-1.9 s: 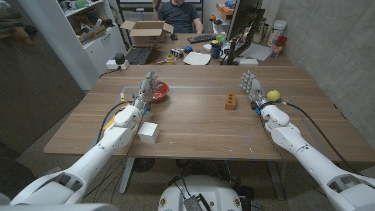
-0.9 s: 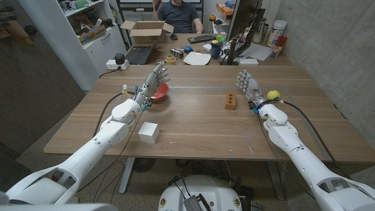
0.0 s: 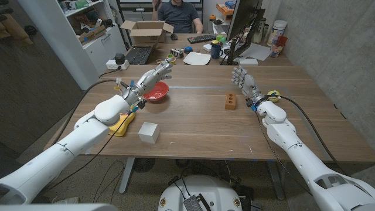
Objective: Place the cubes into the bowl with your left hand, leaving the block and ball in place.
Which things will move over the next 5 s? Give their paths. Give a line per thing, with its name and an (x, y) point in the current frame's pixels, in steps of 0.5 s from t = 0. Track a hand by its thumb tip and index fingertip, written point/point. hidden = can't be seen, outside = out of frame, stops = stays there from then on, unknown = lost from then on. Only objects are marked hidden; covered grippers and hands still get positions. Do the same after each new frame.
left robot hand: (172, 70)/(171, 59) (181, 73)/(180, 60) (190, 88)/(188, 69) (192, 103)/(191, 80) (189, 111)/(188, 86) (184, 116)/(183, 91) (179, 122)/(177, 97) (174, 127)/(173, 103) (172, 132)/(170, 109) (167, 136)/(165, 115) (161, 140)/(159, 120)

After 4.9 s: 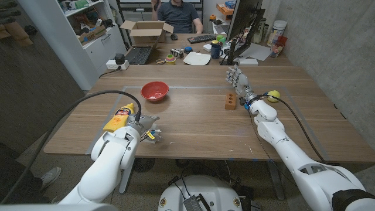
white cube: (149, 132) (149, 132) (149, 132) (150, 135) (149, 134) (149, 133) (150, 128) (149, 123) (149, 117) (148, 112) (144, 108)
left robot hand: (162, 139)/(159, 118) (158, 141)/(157, 124) (157, 141)/(157, 125) (155, 140)/(157, 129) (154, 140)/(156, 129) (154, 138)/(156, 128) (155, 134)/(158, 123) (155, 128)/(158, 118) (155, 123)/(158, 112) (155, 118)/(158, 107) (150, 114)/(153, 104)

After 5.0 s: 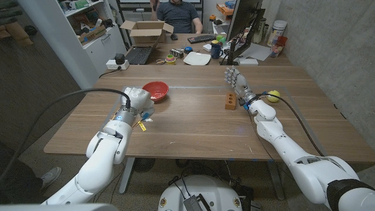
white cube: (144, 108) (141, 104) (139, 100) (137, 96) (136, 92) (134, 87) (134, 83) (138, 82) (144, 82) (151, 83) (154, 86)
left robot hand: (150, 114)/(153, 104) (148, 110)/(150, 100) (145, 106)/(148, 96) (144, 101)/(146, 92) (143, 96)/(145, 87) (142, 92)/(143, 83) (142, 87)/(142, 79) (146, 86)/(145, 77) (152, 85)/(151, 77) (159, 83)/(157, 77) (161, 84)/(159, 79)
right robot hand: (229, 74)/(233, 66) (228, 74)/(232, 67) (227, 75)/(231, 67) (226, 75)/(230, 68) (225, 75)/(229, 67) (224, 75)/(227, 67) (221, 74)/(223, 67) (216, 74)/(218, 67) (210, 74)/(213, 66) stops

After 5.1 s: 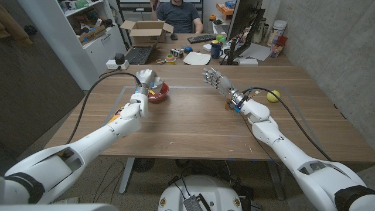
left robot hand: (162, 84)/(159, 79) (160, 87)/(157, 82) (159, 90)/(156, 84) (160, 92)/(156, 85) (159, 92)/(156, 84) (159, 91)/(156, 84) (159, 92)/(156, 84) (160, 92)/(156, 83) (161, 89)/(156, 79) (163, 85)/(156, 75) (164, 81)/(155, 71)

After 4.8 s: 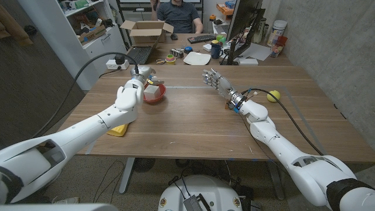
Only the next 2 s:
left robot hand: (164, 83)/(155, 73) (164, 78)/(153, 69) (164, 74)/(152, 65) (163, 69)/(150, 60) (163, 65)/(149, 56)

